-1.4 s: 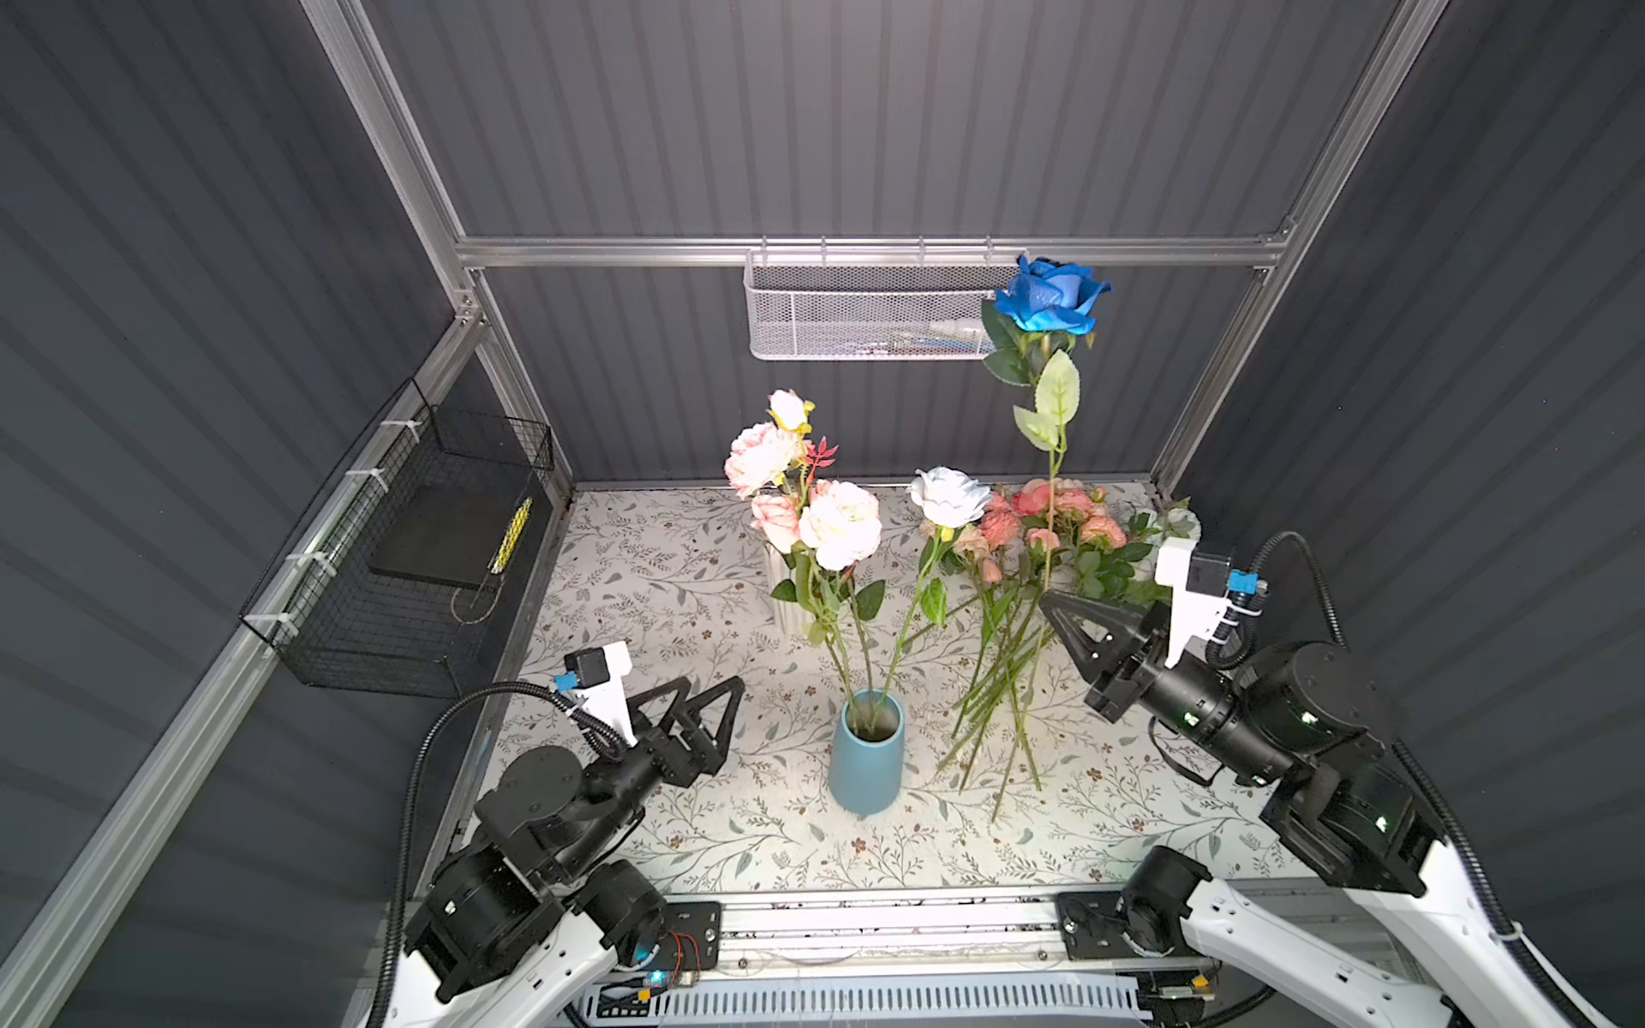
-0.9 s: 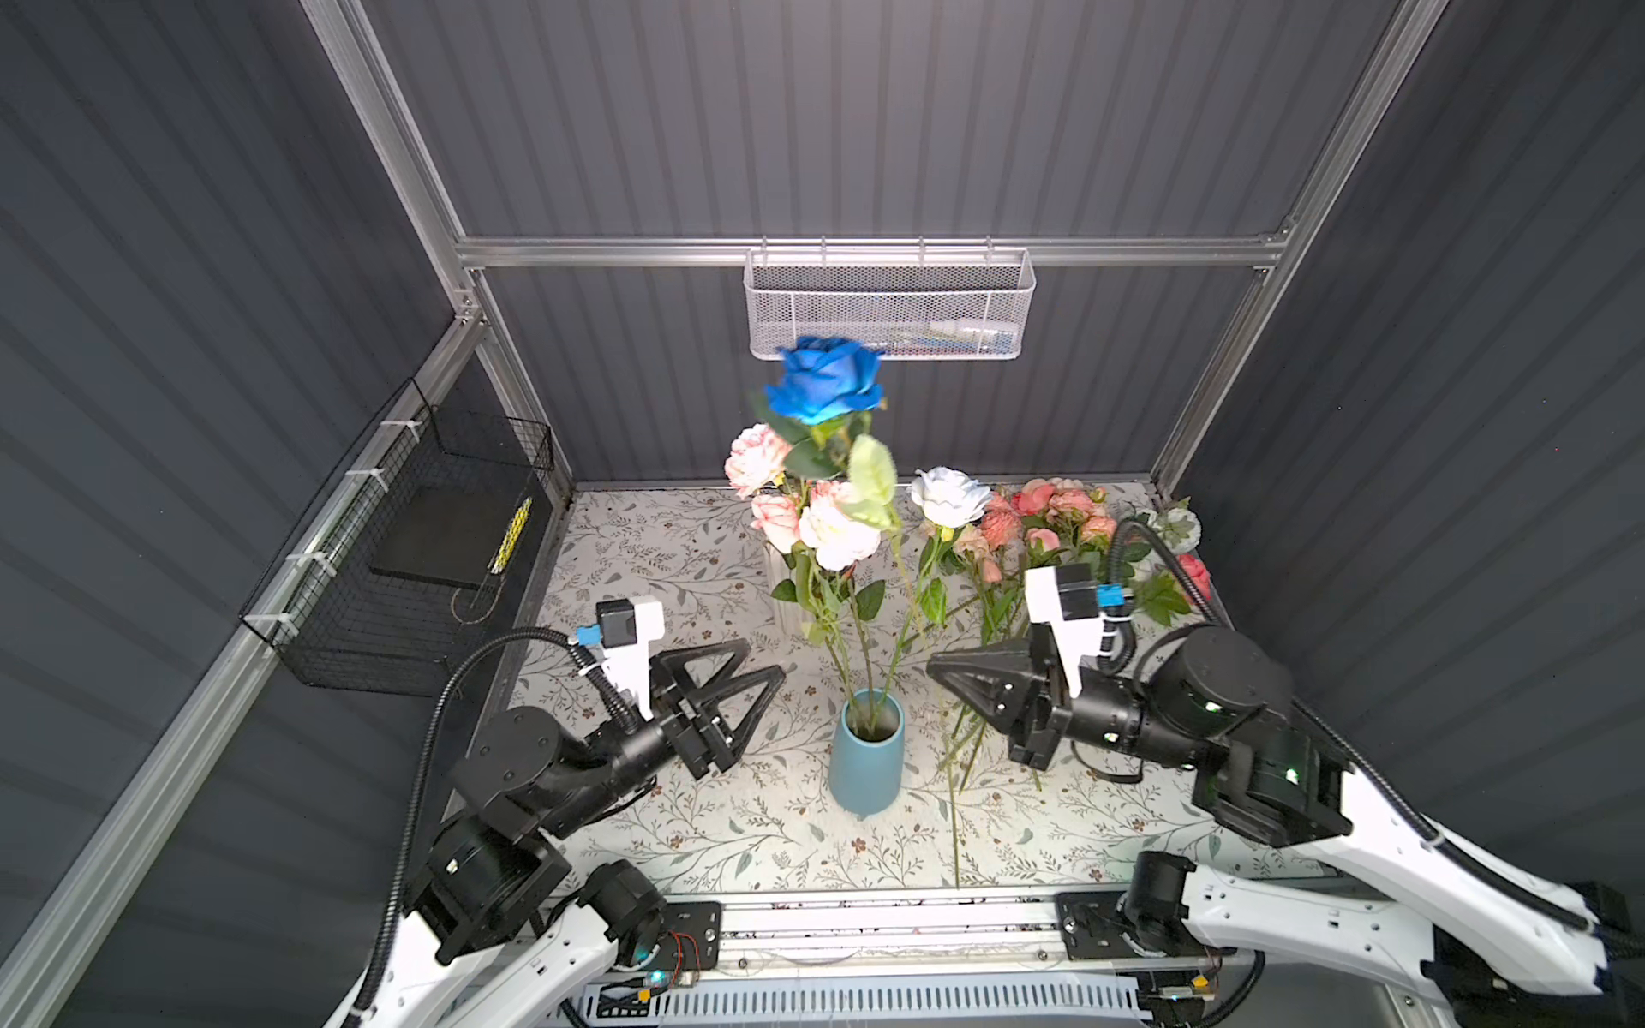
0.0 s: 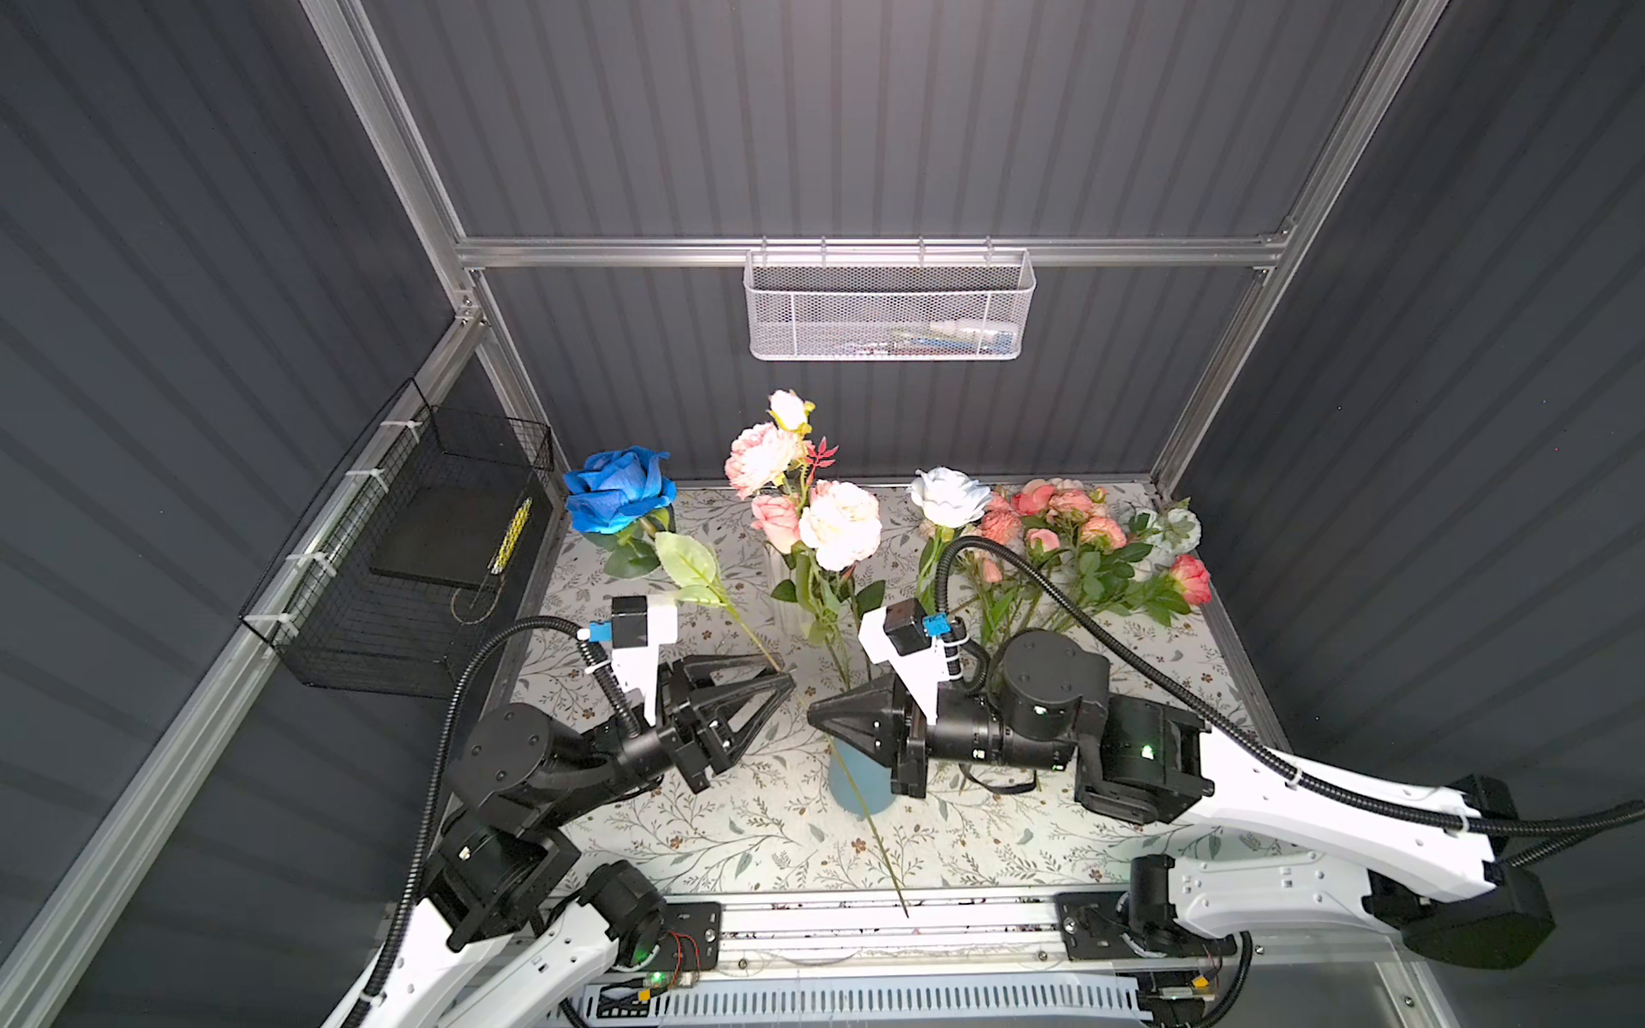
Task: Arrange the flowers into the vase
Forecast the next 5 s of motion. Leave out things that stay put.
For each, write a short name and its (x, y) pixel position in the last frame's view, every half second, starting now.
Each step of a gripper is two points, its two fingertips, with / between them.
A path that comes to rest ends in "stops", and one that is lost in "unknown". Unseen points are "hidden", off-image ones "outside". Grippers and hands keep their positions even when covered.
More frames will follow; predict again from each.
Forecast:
blue rose: (709, 591) (706, 550) (703, 509) (699, 468) (761, 549) (765, 621) (750, 619) (772, 584) stops
robot's left gripper: (783, 659)/(793, 680) (791, 659)/(792, 661) (777, 602)/(779, 604) (777, 543)/(779, 545) (783, 576)/(809, 597) (734, 592)/(785, 645) (646, 628)/(703, 654) (608, 643)/(665, 648) (612, 694)/(665, 678) (620, 707)/(673, 688) (618, 712)/(672, 693)
robot's right gripper: (810, 716)/(811, 714) (812, 713)/(813, 711) (902, 710)/(916, 661) (969, 691)/(985, 646) (974, 687)/(994, 643) (961, 678)/(994, 638) (965, 660)/(1005, 644) (988, 644)/(1024, 650) (1034, 643)/(1060, 658) (1039, 628)/(1058, 641) (1043, 622)/(1046, 624)

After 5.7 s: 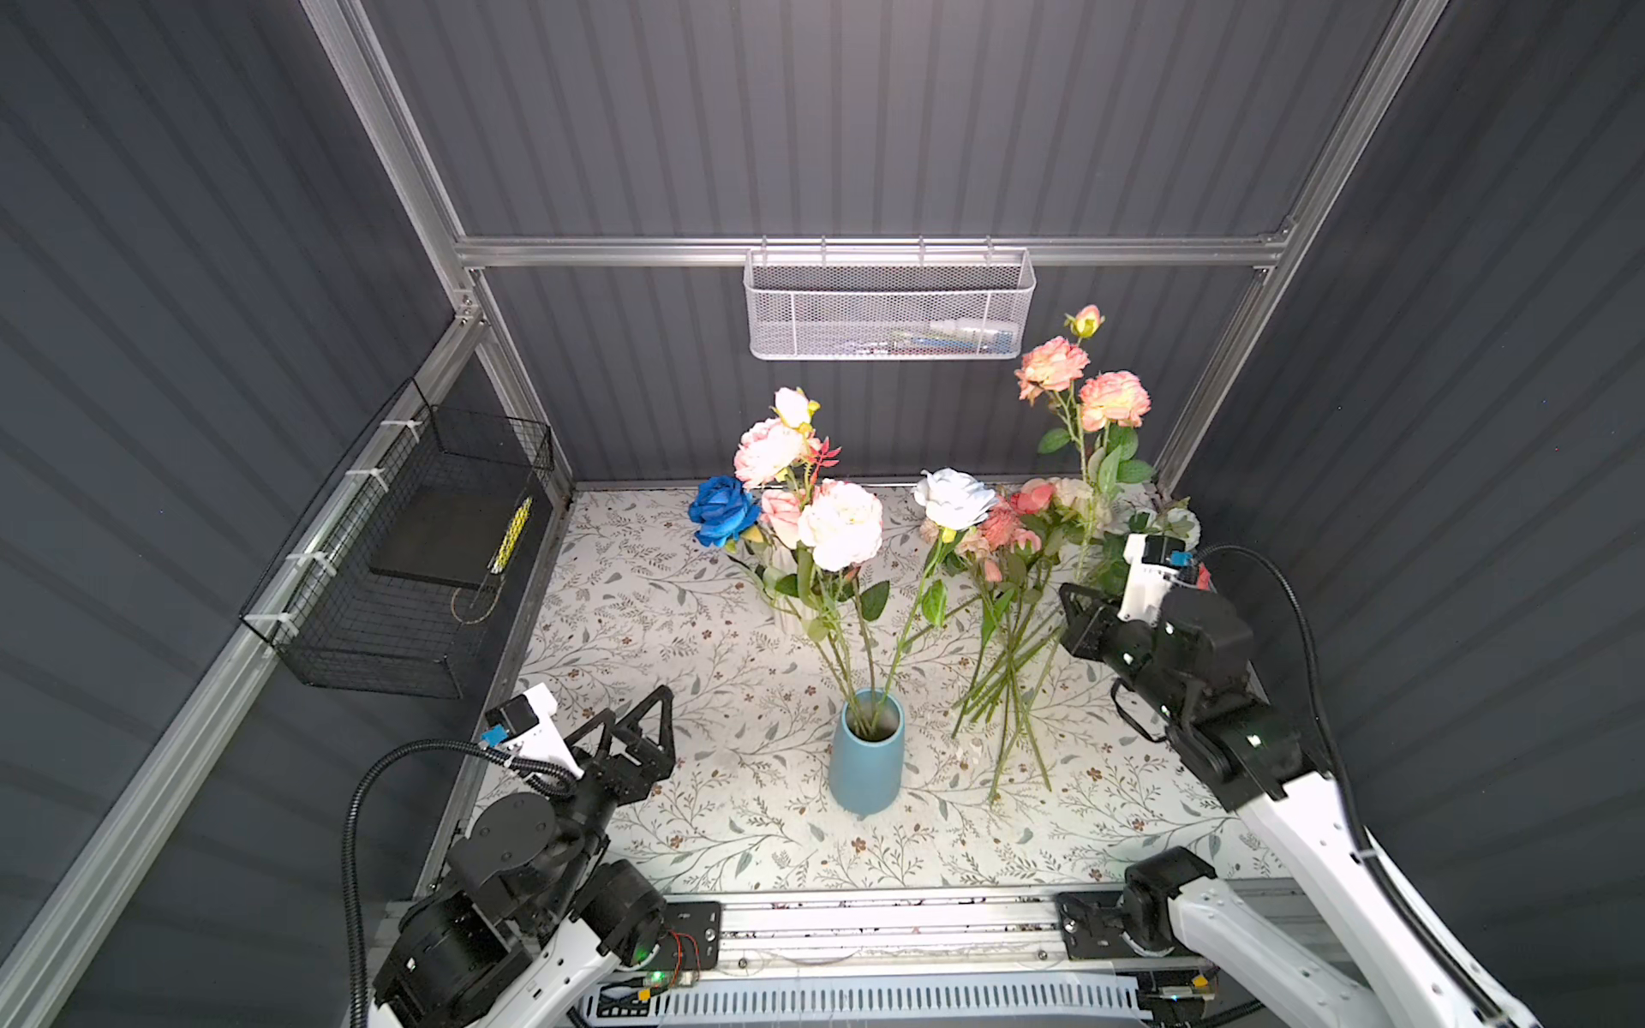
peach flower spray: (1077, 483) (1088, 397) (986, 333) (869, 400) (802, 542) (764, 576) (729, 578) stops
pale pink rose: (1015, 632) (1015, 632) (1015, 632) (1015, 632) (1015, 632) (1015, 632) (1015, 632) (1015, 632) (1015, 632) (1017, 631) (1040, 601)
robot's left gripper: (614, 711)/(668, 691) (613, 711)/(667, 689) (614, 710)/(669, 686) (614, 710)/(669, 686) (614, 710)/(669, 686) (625, 710)/(680, 687) (639, 708)/(695, 687) (649, 709)/(706, 689) stops
robot's right gripper: (1063, 588)/(1066, 589) (1078, 564)/(1080, 563) (955, 514)/(957, 512) (887, 560)/(889, 557) (862, 656)/(870, 647) (879, 689)/(905, 659) (945, 686)/(978, 670) (1013, 644)/(1040, 657) (1008, 615)/(1027, 626) (1013, 620)/(1015, 621) (1034, 598)/(1036, 599)

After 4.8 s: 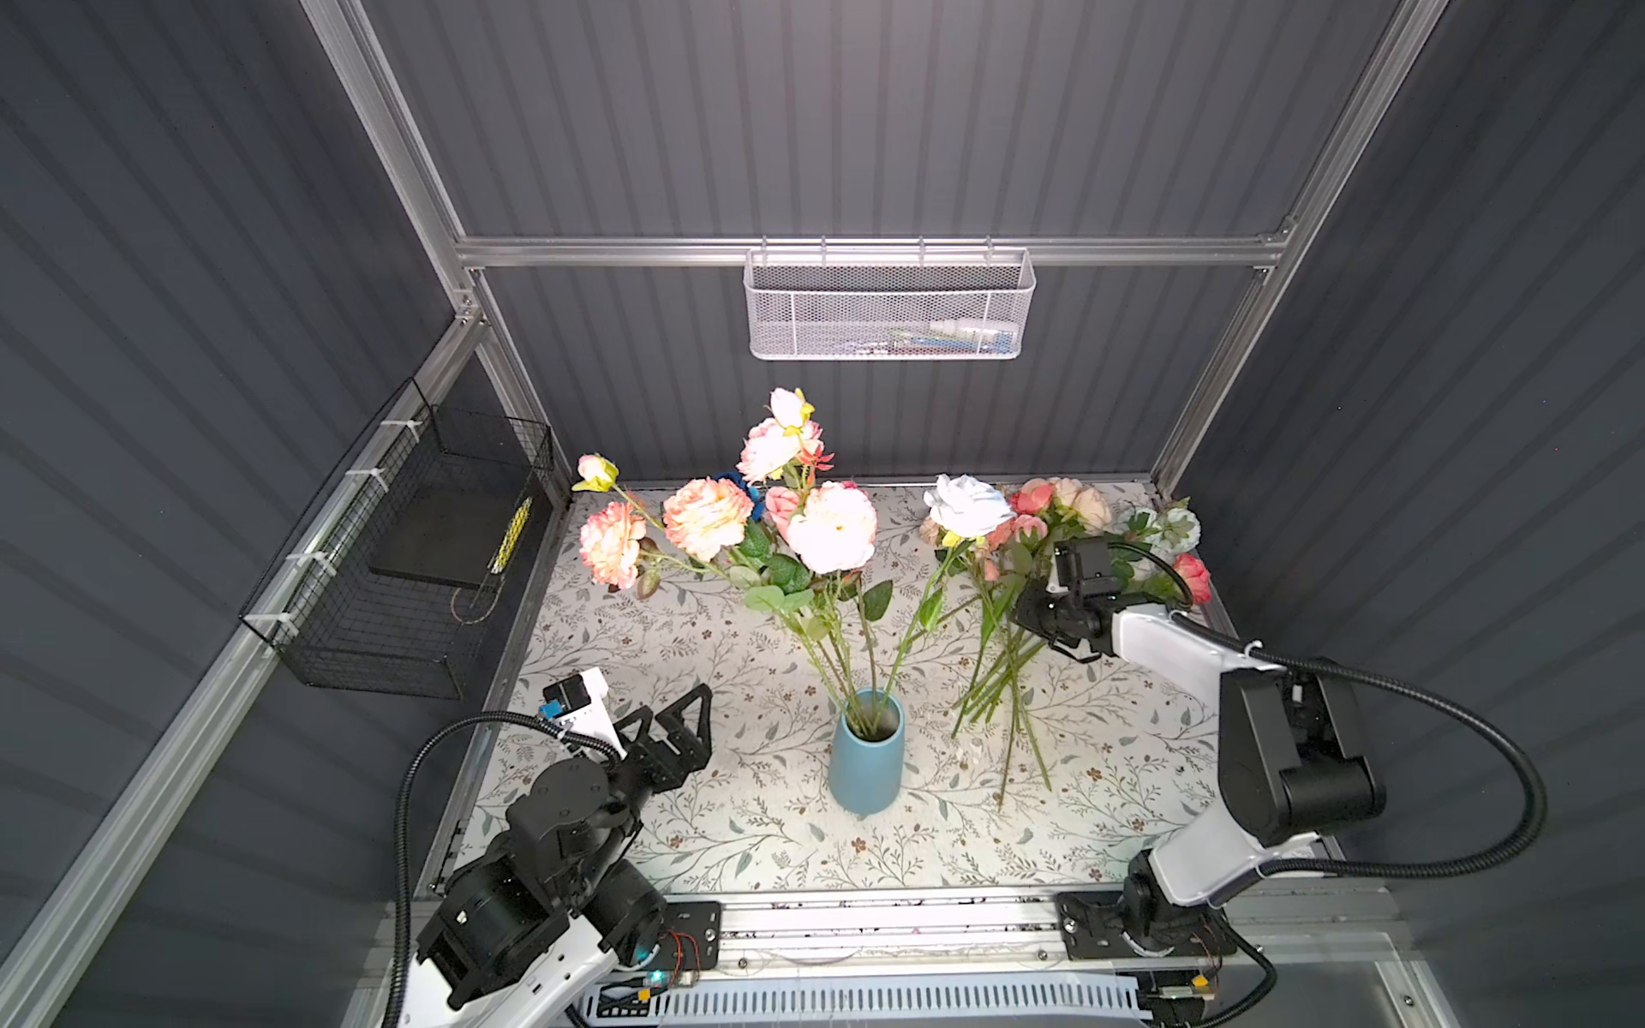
pale pink rose: (1020, 627) (1063, 570) (1093, 497) (962, 443) (909, 487) (904, 563) (899, 593) stops
robot's right gripper: (1020, 612)/(1022, 613) (1061, 579)/(1063, 580) (1070, 539)/(1072, 539) (963, 505)/(964, 504) (887, 543)/(889, 541) (876, 625)/(882, 619) (902, 665)/(923, 637) (952, 668)/(976, 662) (991, 643)/(1013, 649) (991, 635)/(1010, 636) (997, 635)/(1001, 635)

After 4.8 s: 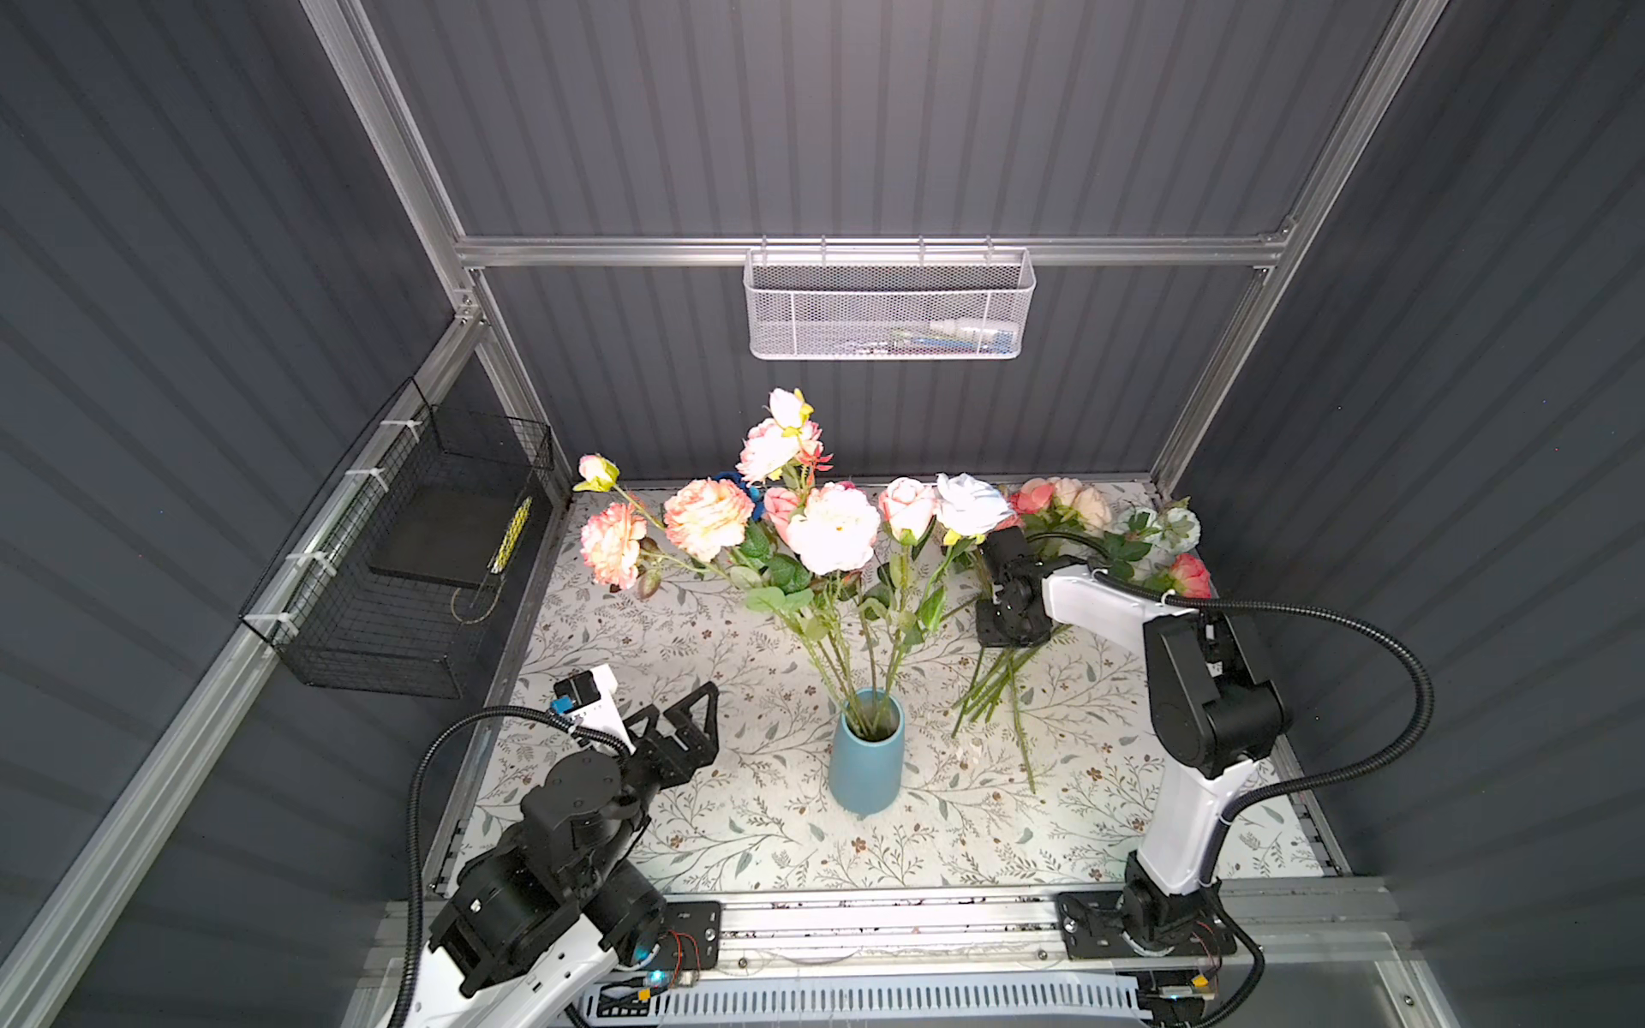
cream peony spray: (1000, 627) (1008, 581) (1014, 534) (1010, 480) (1006, 426) (879, 444) (838, 508) (830, 558) (833, 601) (849, 620) (830, 625)
robot's right gripper: (997, 638)/(1001, 638) (1005, 620)/(1009, 621) (1015, 608)/(1019, 608) (1044, 599)/(1047, 598) (983, 560)/(986, 558) (881, 564)/(884, 560) (861, 609)/(865, 605) (863, 664)/(876, 651) (874, 684)/(900, 659) (886, 691)/(901, 677) (938, 700)/(971, 677)

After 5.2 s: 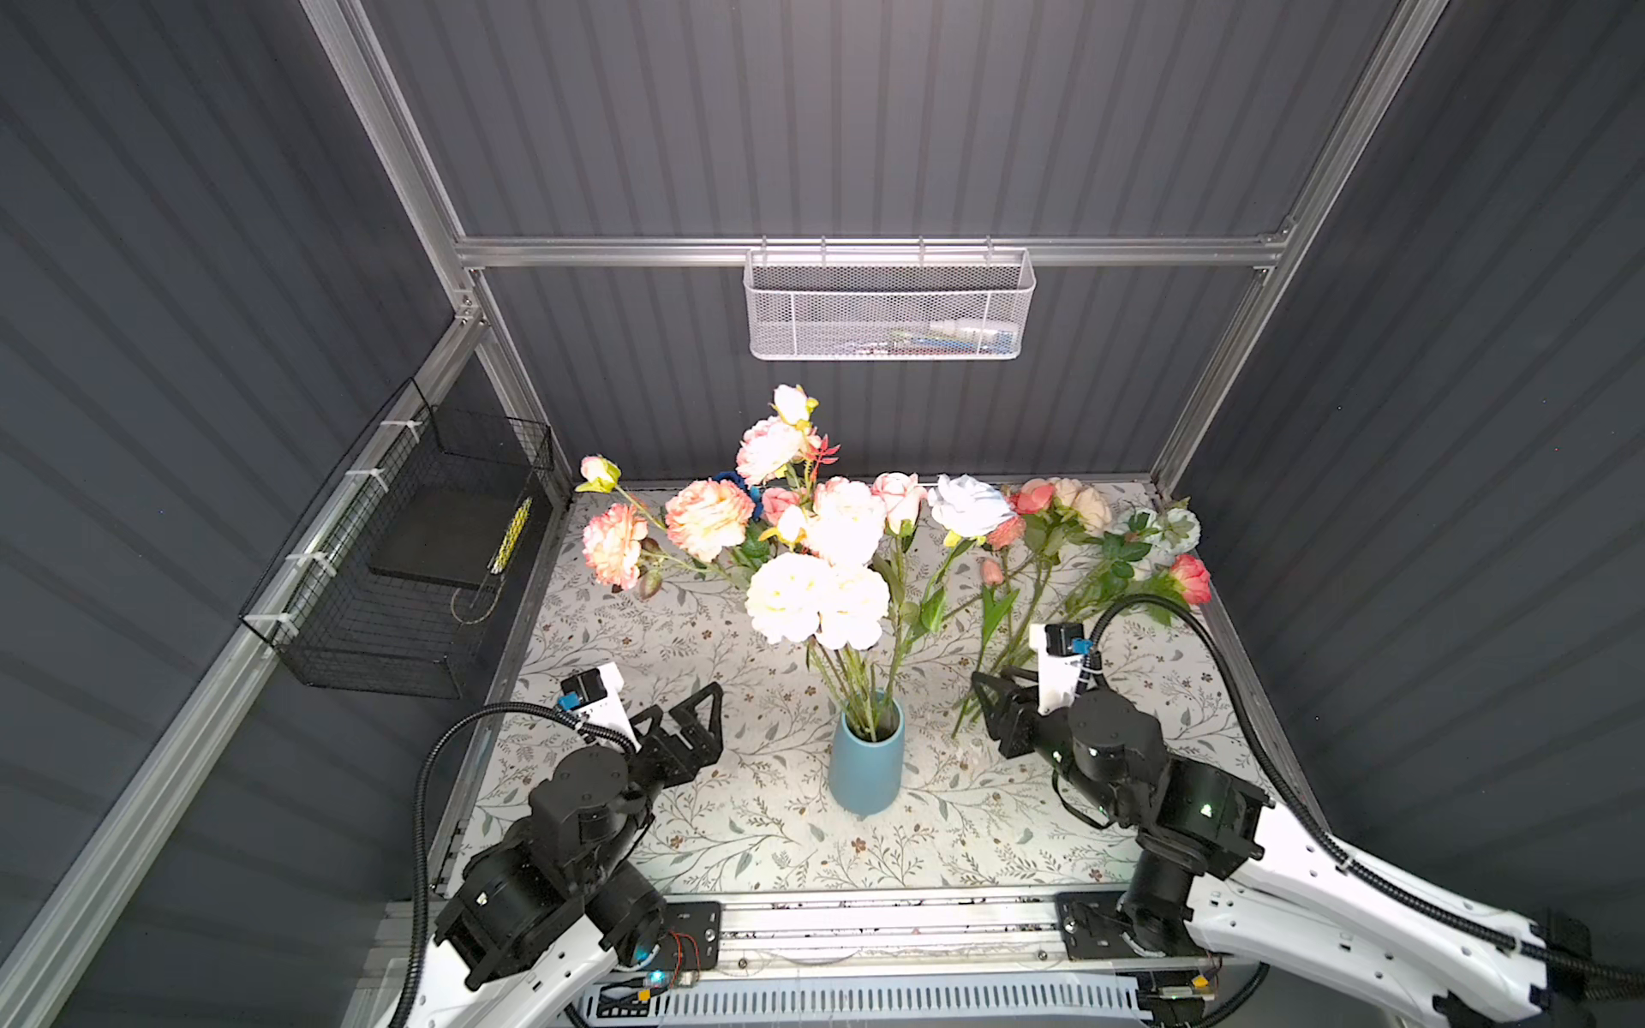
pink tulip: (987, 630) (987, 630) (987, 630) (983, 632) (976, 637) (994, 608) (1031, 554) (1054, 540) (971, 570) (906, 615) (887, 675)
robot's right gripper: (973, 675)/(1000, 670) (1036, 658)/(1054, 670) (980, 614)/(1001, 623) (965, 649)/(987, 654) (966, 652)/(974, 653) (976, 660)/(978, 660) (1003, 571)/(1004, 571) (1043, 570)/(1044, 569) (946, 610)/(948, 608) (891, 645)/(893, 643) (892, 706)/(920, 683)

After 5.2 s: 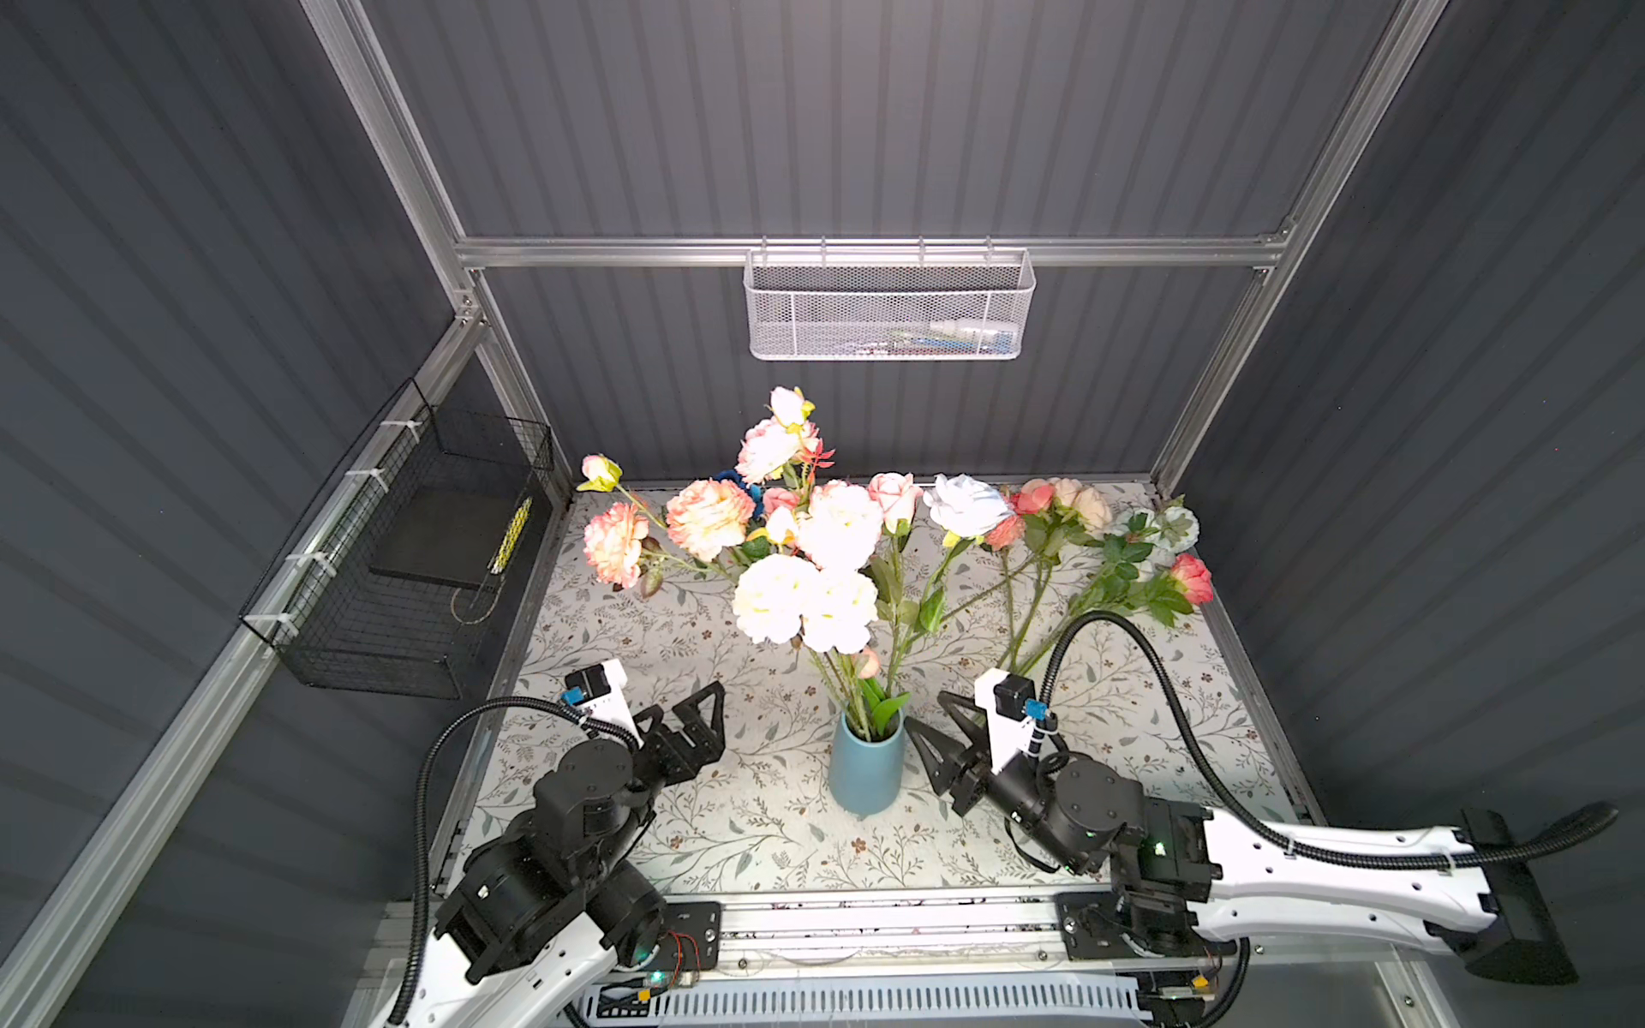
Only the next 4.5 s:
blue rose: (784, 576) (784, 576) (784, 576) (784, 576) (789, 576) (785, 580) (767, 576) (727, 565) (676, 557) (660, 551)
peach flower spray: (722, 578) (722, 578) (722, 578) (722, 578) (733, 578) (726, 588) (715, 588) (677, 584) (612, 581) (603, 581)
pale pink rose: (894, 583) (894, 583) (894, 583) (894, 583) (897, 583) (899, 585) (883, 581) (837, 563) (770, 539) (752, 530)
cream peony spray: (812, 627) (812, 627) (812, 627) (812, 627) (822, 625) (825, 622) (808, 620) (776, 606) (715, 583) (706, 574)
pink tulip: (876, 702) (876, 702) (876, 702) (876, 702) (882, 702) (880, 700) (867, 696) (832, 677) (781, 650) (767, 639)
teal vase: (866, 756) (866, 756) (866, 756) (866, 756) (866, 756) (866, 756) (856, 751) (826, 732) (785, 707) (770, 697)
white rose: (938, 578) (938, 578) (938, 578) (938, 578) (938, 578) (944, 582) (928, 577) (873, 556) (797, 527) (779, 518)
pink peony spray with bud: (799, 509) (799, 509) (799, 509) (799, 509) (807, 506) (811, 504) (792, 502) (749, 492) (672, 478) (657, 471)
blush peony: (843, 578) (843, 578) (843, 578) (843, 578) (853, 576) (855, 574) (839, 570) (801, 554) (734, 534) (720, 525)
robot's left gripper: (663, 707)/(721, 687) (687, 707)/(750, 688) (751, 697)/(801, 686) (791, 700)/(837, 694) (806, 693)/(849, 690) (825, 703)/(856, 704) (825, 709)/(851, 710) (789, 695)/(817, 695) (738, 666)/(765, 662) (735, 659)/(760, 654)
robot's right gripper: (906, 718)/(938, 694) (926, 768)/(957, 748) (924, 826)/(953, 809) (920, 816)/(950, 801) (916, 819)/(946, 802) (915, 821)/(946, 803) (890, 811)/(921, 791) (854, 784)/(883, 766) (818, 742)/(848, 727) (817, 735)/(847, 720)

